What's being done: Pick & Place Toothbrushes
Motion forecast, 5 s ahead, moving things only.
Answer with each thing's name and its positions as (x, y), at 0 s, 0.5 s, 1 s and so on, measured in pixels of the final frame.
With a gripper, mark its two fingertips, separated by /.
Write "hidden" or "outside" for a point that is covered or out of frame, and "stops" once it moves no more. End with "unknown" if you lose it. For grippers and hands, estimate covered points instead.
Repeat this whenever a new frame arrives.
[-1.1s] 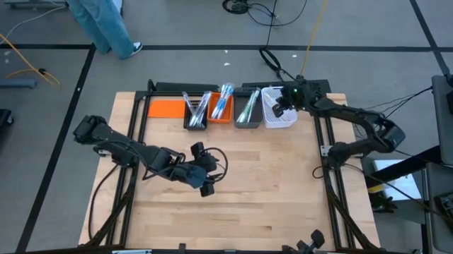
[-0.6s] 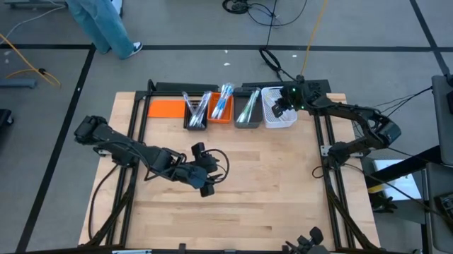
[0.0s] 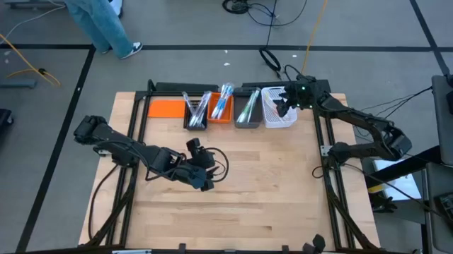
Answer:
robot's left gripper: (216, 154)/(220, 166) (200, 144)/(205, 155) (186, 142)/(190, 153) (180, 143)/(185, 153) (179, 149)/(183, 158) stops
robot's right gripper: (273, 99)/(279, 94) (272, 132)/(273, 125) (273, 155)/(271, 146) (274, 164)/(272, 154) (274, 165)/(272, 156) (282, 153)/(280, 144) (299, 146)/(296, 135) (287, 159)/(284, 150) stops

